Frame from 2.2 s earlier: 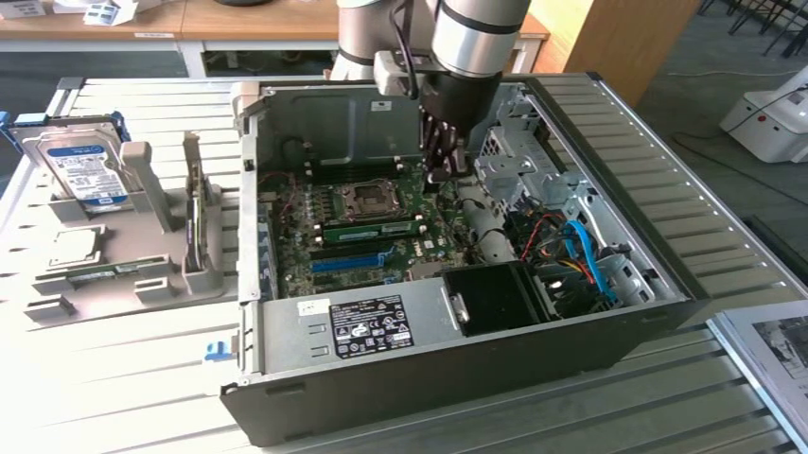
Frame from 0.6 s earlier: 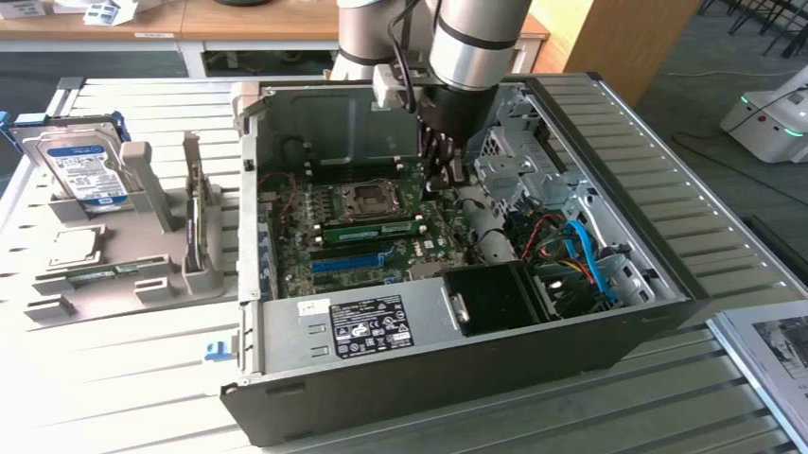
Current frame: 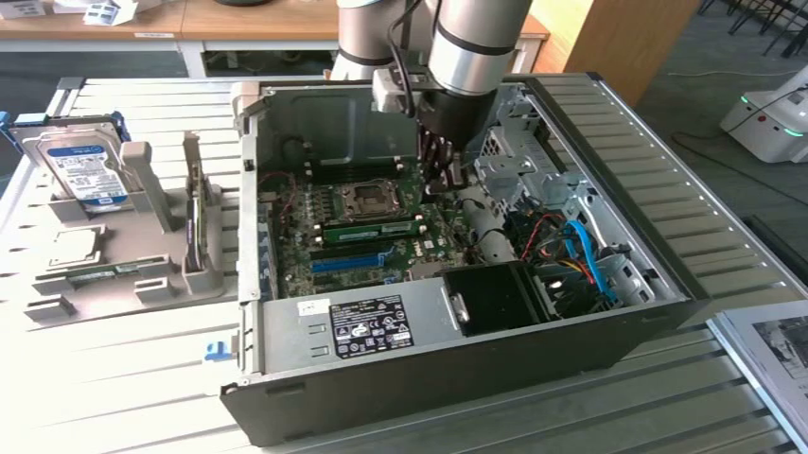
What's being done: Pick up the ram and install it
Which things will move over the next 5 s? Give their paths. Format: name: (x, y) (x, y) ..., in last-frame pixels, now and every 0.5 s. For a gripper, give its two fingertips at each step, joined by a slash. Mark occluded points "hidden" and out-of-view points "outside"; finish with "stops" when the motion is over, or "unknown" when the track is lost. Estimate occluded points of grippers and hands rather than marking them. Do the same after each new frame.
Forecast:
robot gripper: (427, 195)/(432, 192) (426, 198)/(431, 194) (425, 201)/(430, 197) (424, 204)/(429, 201) (423, 207)/(428, 204) (422, 211)/(427, 207) (421, 213)/(426, 209) stops

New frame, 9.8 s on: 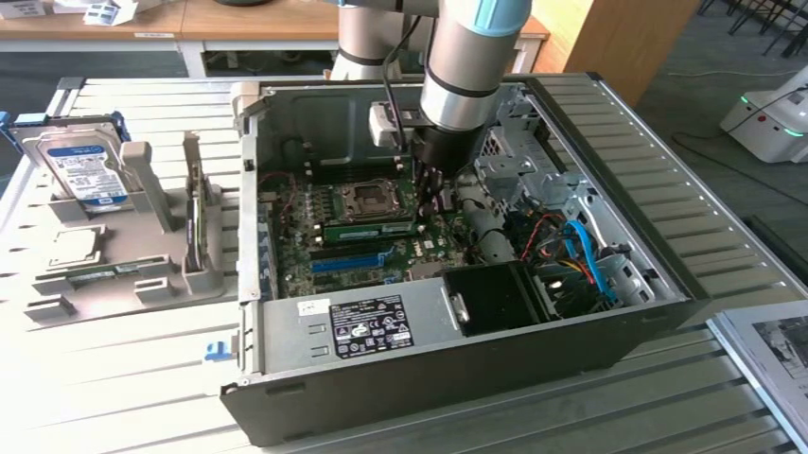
robot gripper: (419, 222)/(424, 218) (419, 222)/(424, 218) (419, 221)/(424, 217) (419, 220)/(424, 216) (419, 218)/(424, 214) (419, 216)/(424, 212) (419, 214)/(424, 210) (419, 212)/(424, 208) (419, 211)/(424, 207) (411, 211)/(416, 208) (402, 212)/(407, 208)

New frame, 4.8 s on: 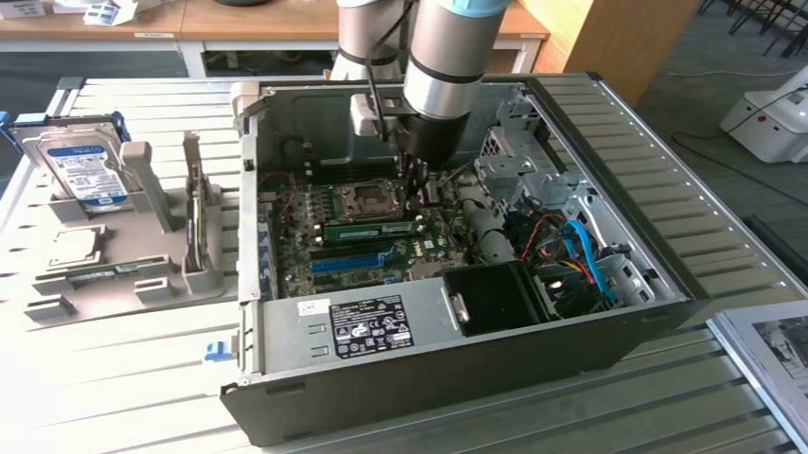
robot gripper: (405, 212)/(410, 208) (397, 212)/(402, 208) (389, 212)/(394, 209) (383, 214)/(388, 210) (375, 214)/(380, 211) (369, 215)/(374, 212) (364, 216)/(369, 212) stops

